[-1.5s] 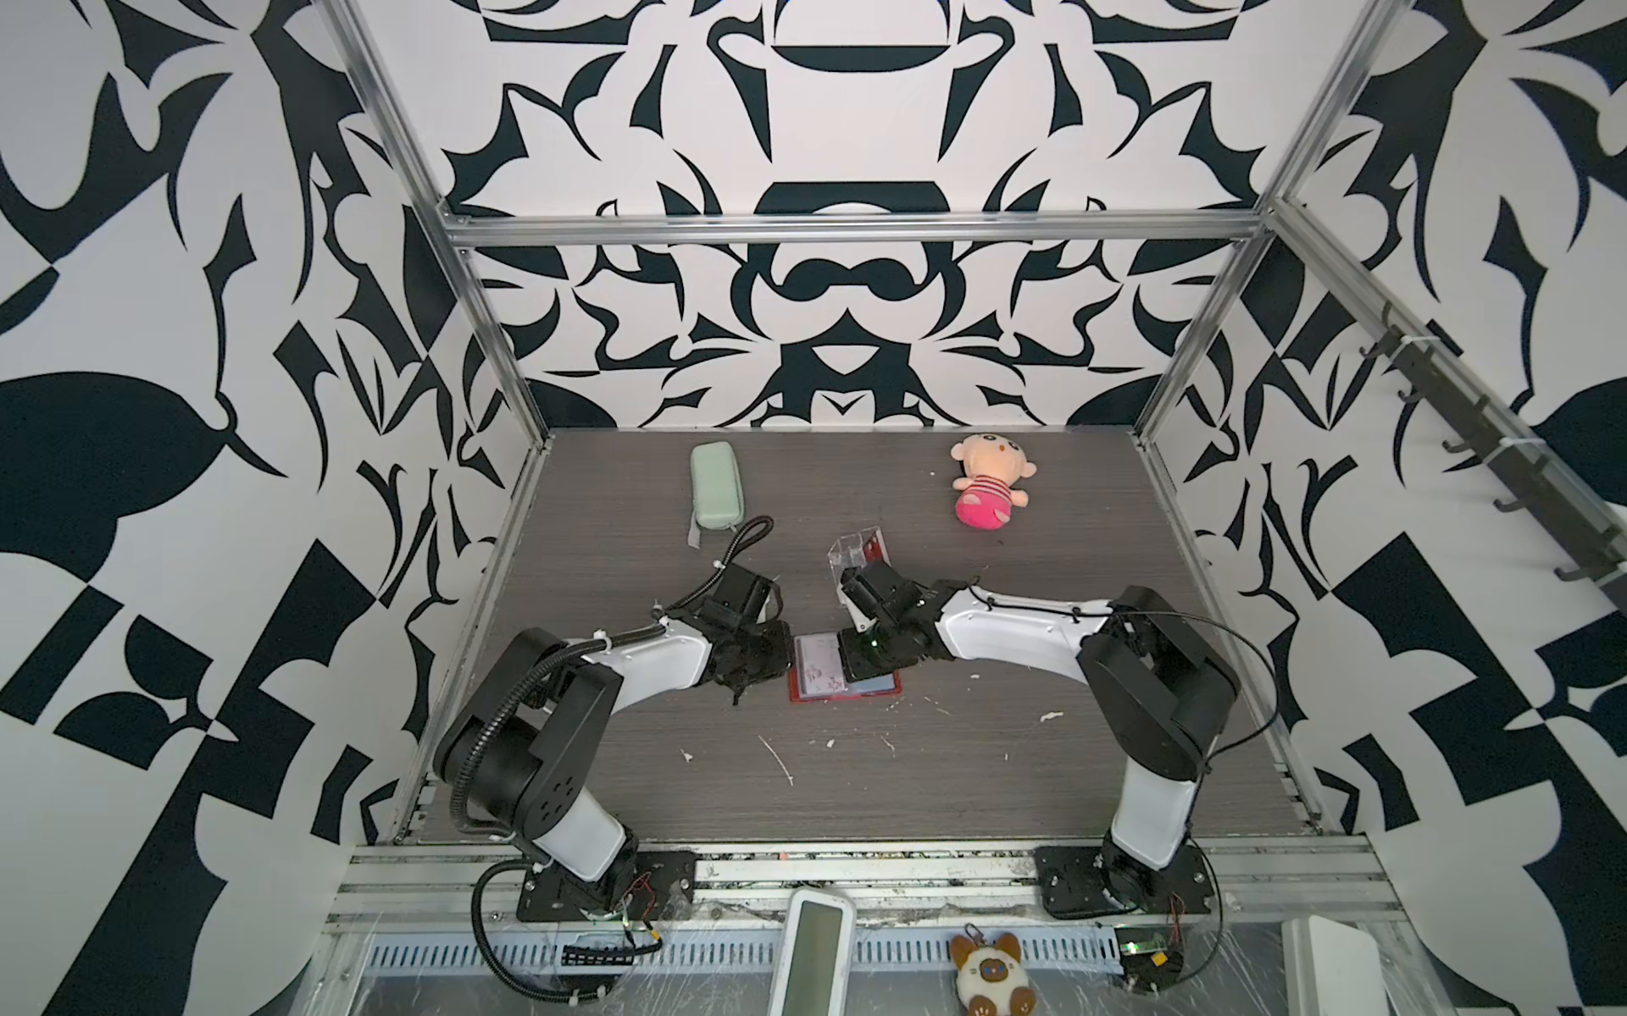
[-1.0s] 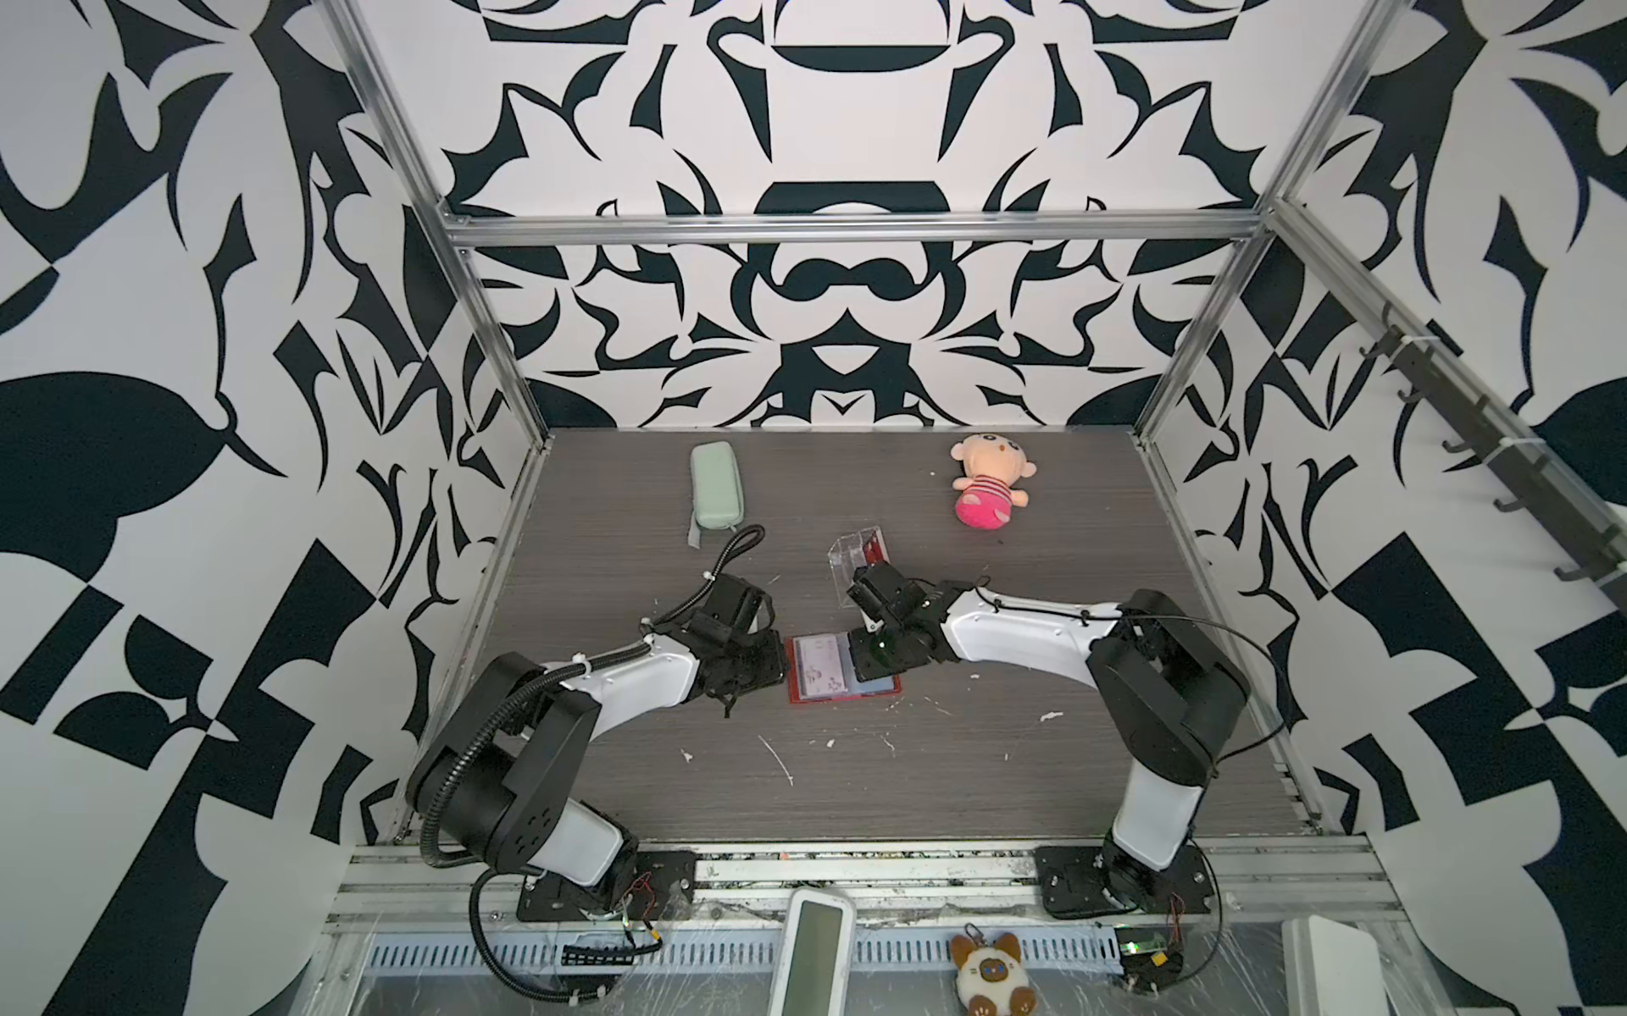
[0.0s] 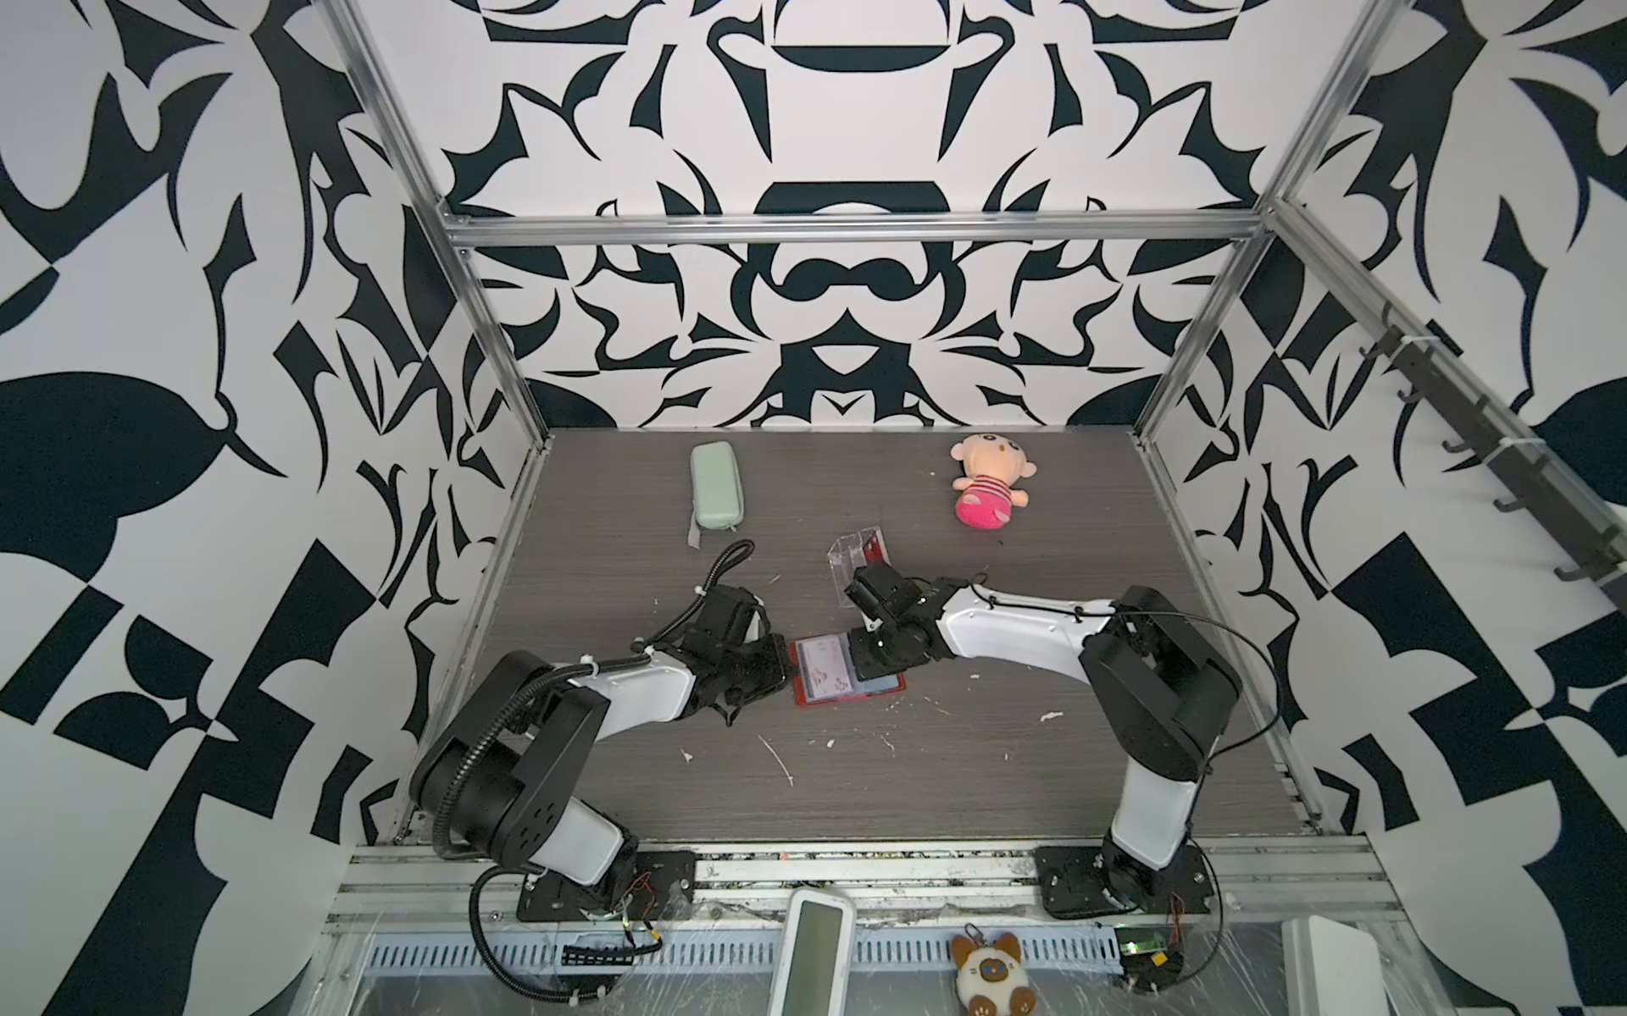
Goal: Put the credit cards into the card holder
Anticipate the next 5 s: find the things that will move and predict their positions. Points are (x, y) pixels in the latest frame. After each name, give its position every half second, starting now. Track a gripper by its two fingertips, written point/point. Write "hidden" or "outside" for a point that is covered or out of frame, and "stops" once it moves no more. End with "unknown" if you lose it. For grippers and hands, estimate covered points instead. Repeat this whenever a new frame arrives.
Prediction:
robot's left gripper: (796, 673)/(796, 672) (791, 665)/(791, 665) (786, 665)/(787, 665) (783, 662)/(783, 662) (794, 649)/(795, 649) (817, 646)/(825, 647) (846, 647)/(868, 648) (862, 659)/(872, 659) stops
robot's right gripper: (867, 662)/(867, 662) (879, 649)/(896, 645) (880, 653)/(901, 647) (888, 654)/(889, 654) (897, 658)/(897, 658) (904, 658)/(904, 658) (908, 658)/(908, 658) (910, 654)/(910, 654) (885, 650)/(885, 650) (871, 652)/(871, 652) (866, 644)/(883, 647)

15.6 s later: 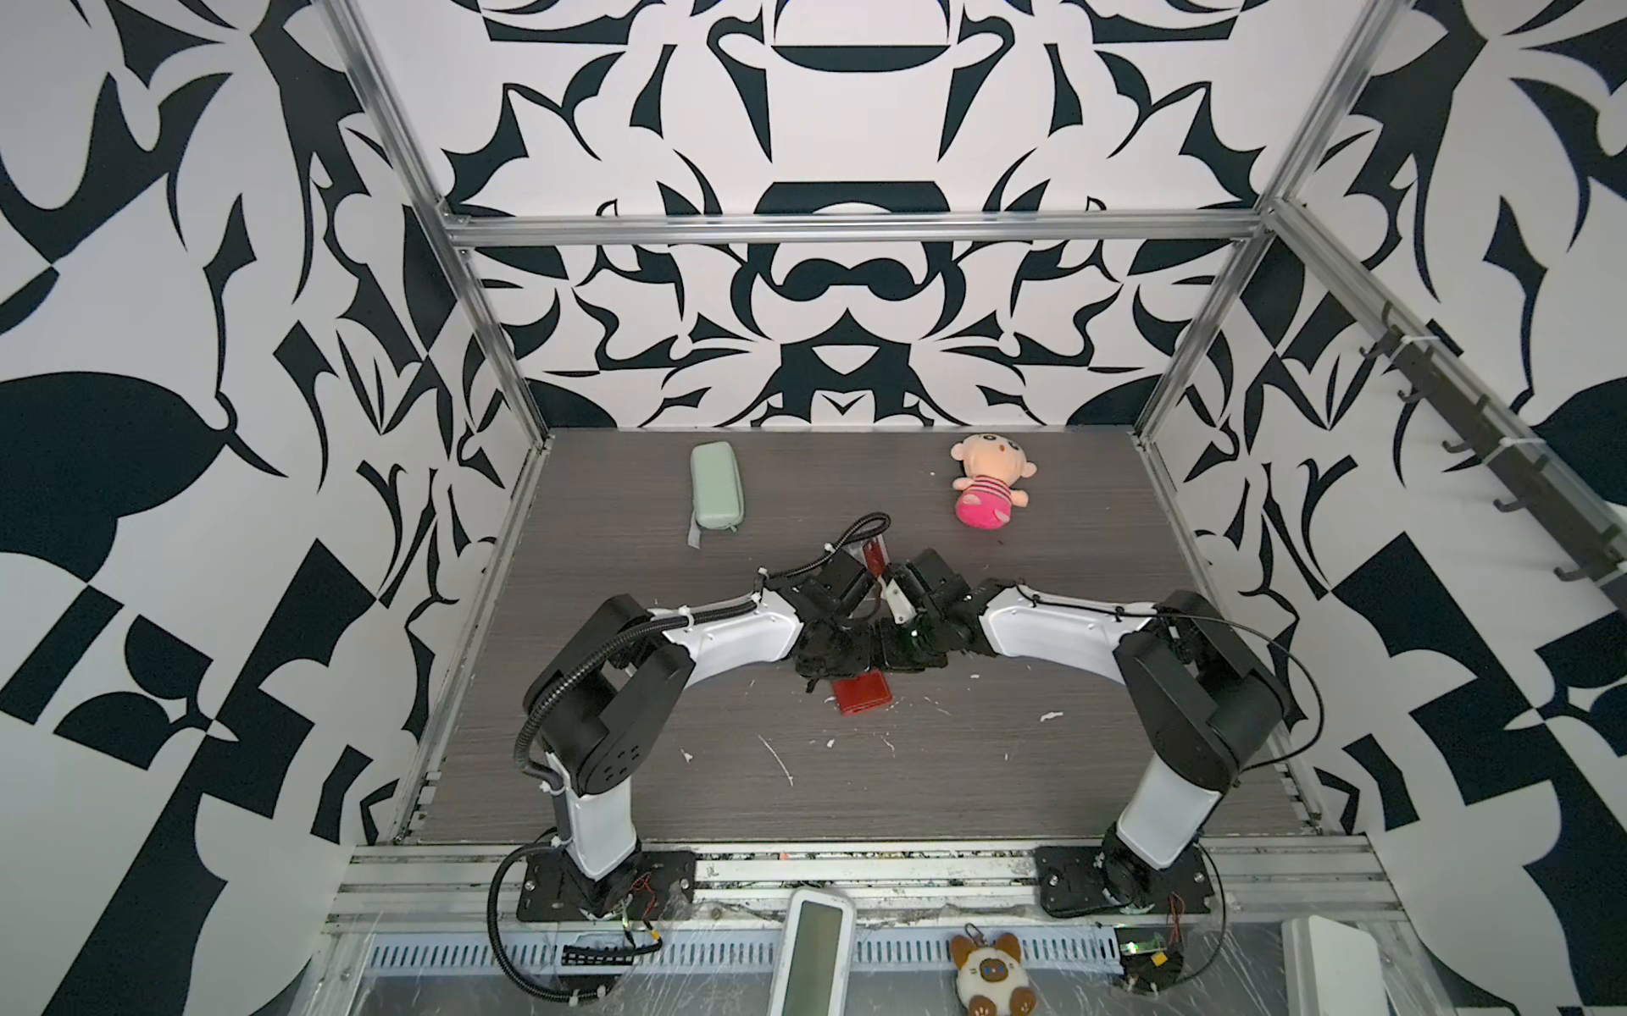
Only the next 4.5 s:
robot's left gripper: (859, 670)/(859, 670) (859, 669)/(860, 669) (848, 658)/(875, 659) (747, 587)/(798, 594) (593, 579)/(647, 572) (541, 585)/(606, 564) (569, 594)/(633, 577) stops
robot's right gripper: (872, 664)/(874, 664) (886, 667)/(886, 667) (889, 655)/(897, 654) (958, 611)/(974, 610) (1055, 581)/(1077, 581) (1090, 590)/(1121, 595) (1068, 586)/(1104, 591) (1050, 583)/(1092, 588) (1035, 579)/(1098, 584) (1035, 579)/(1098, 584)

